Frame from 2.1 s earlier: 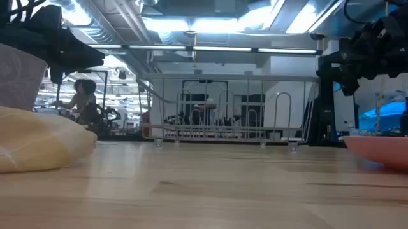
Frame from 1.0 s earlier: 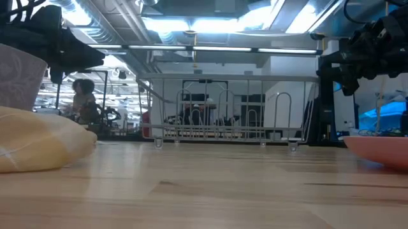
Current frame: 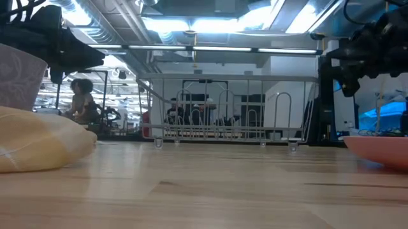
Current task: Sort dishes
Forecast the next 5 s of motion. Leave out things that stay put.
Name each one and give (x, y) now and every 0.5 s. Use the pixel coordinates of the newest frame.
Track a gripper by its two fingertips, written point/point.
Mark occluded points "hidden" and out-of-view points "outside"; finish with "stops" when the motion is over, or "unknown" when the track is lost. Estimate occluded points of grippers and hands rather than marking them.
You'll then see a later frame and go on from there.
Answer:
pink plate: (388, 152) (388, 152) (388, 152) (388, 152) (388, 152) (388, 152) (388, 152) (388, 152) (388, 152) (385, 141) (382, 133)
robot's left gripper: (104, 62)/(105, 57) (104, 62)/(105, 57) (104, 62)/(105, 57) (104, 61)/(105, 54) (106, 42)/(105, 33) (109, 32)/(108, 24) (114, 35)/(113, 27) (116, 41)/(115, 33) stops
robot's right gripper: (327, 56)/(319, 72) (364, 14)/(347, 41) outside outside/(334, 10) outside (366, 44)/(368, 66) (388, 88)/(384, 102) outside/(406, 127) outside outside outside

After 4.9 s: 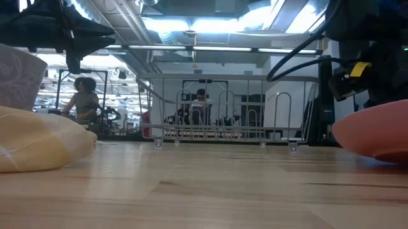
translucent green plate: hidden (394, 122) (381, 135) (368, 116) (344, 94) (292, 49) (241, 3) (237, 1) (235, 0) (227, 0) (223, 1)
pink plate: (382, 132) (381, 137) (381, 153) stops
robot's left gripper: (116, 41)/(115, 33) (116, 41)/(115, 33) (116, 40)/(115, 33) (115, 34)/(114, 26) (115, 17)/(112, 8) outside outside outside outside outside outside/(201, 8)
robot's right gripper: outside outside (390, 123)/(390, 123) (368, 94)/(368, 94) (339, 66)/(339, 66) (283, 34)/(283, 34) (262, 12)/(262, 12) (259, 13)/(259, 14) (258, 5)/(258, 5) (256, 4)/(256, 4) (256, 2)/(256, 2)

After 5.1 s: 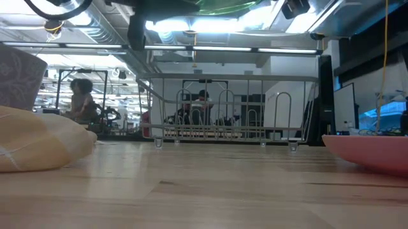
translucent green plate: (223, 1) (220, 2) (215, 8) (205, 19) (195, 34) (186, 65) (174, 95) (170, 103) (169, 110) (169, 118) (169, 119)
robot's left gripper: (202, 0)/(201, 7) (202, 4)/(201, 4) (201, 5)/(201, 5) (199, 8)/(199, 8) (192, 19)/(192, 19) (186, 47)/(186, 47) (175, 71)/(175, 71) (168, 81)/(168, 81) (165, 83)/(168, 82) (164, 83)/(170, 81) (178, 46)/(183, 43)
robot's right gripper: (255, 2)/(255, 2) outside/(251, 2) outside/(246, 2) (239, 11)/(244, 20) (236, 21)/(240, 28) (240, 31)/(244, 36) (252, 39)/(254, 43) (252, 39)/(254, 43) (256, 54)/(258, 57) (260, 69)/(261, 72) (261, 60)/(262, 64)

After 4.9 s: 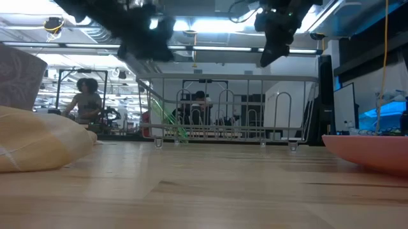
pink plate: (379, 153) (379, 153) (379, 153) (379, 153) (379, 153) (379, 153) (379, 154) (365, 133) (314, 94) (253, 50) (201, 14)
robot's left gripper: (172, 58)/(177, 56) outside outside (336, 8)/(335, 5) (365, 109)/(359, 119) (368, 138)/(362, 151) (366, 164)/(358, 179) (363, 149)/(363, 150) outside outside outside
robot's right gripper: (261, 63)/(262, 66) (261, 41)/(261, 48) (261, 37)/(261, 44) (263, 38)/(264, 46) (261, 28)/(263, 38) (254, 25)/(256, 34) (253, 24)/(255, 34) (250, 15)/(251, 25) outside outside outside

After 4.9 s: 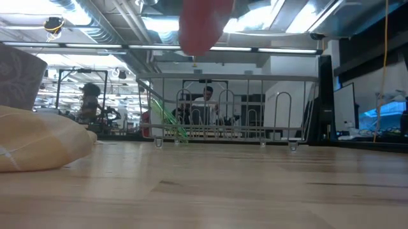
pink plate: (205, 15) (186, 10) (166, 4) (144, 36) (159, 60) (166, 75) (173, 91) (170, 95) (168, 103) (162, 102) (162, 102)
white wire dish rack: (228, 109) (228, 109) (228, 109) (228, 109) (228, 109) (228, 109) (228, 109) (228, 109) (228, 109) (217, 109) (217, 109)
robot's left gripper: outside (216, 13)/(216, 13) outside (144, 5)/(144, 5) (152, 26)/(152, 26) (168, 47)/(168, 47) (167, 60)/(168, 59) (162, 69)/(165, 63) (161, 77)/(164, 70) (151, 78)/(156, 71) (155, 75)/(159, 69)
robot's right gripper: outside outside/(292, 6) (285, 21)/(284, 26) (277, 28)/(276, 34) (255, 34)/(254, 41) (231, 42)/(231, 48) (230, 45)/(229, 51) (230, 40)/(229, 47) (232, 43)/(230, 50) (233, 46)/(232, 53) (233, 46)/(232, 53)

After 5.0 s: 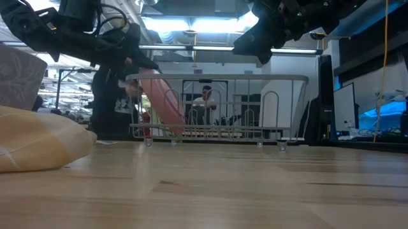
pink plate: (162, 102) (161, 103) (163, 107) (164, 111) stops
robot's left gripper: (155, 75)/(159, 69) (146, 78)/(154, 71) (134, 69)/(141, 60) (128, 19)/outside (126, 15)/outside (126, 15)/outside (126, 15)/outside (126, 14)/outside (125, 18)/outside (124, 25)/(119, 5) (108, 4)/outside
robot's right gripper: (233, 46)/(232, 53) (236, 51)/(234, 57) (236, 51)/(235, 58) (233, 27)/(230, 37) outside outside outside/(44, 0) outside outside outside outside/(5, 61)

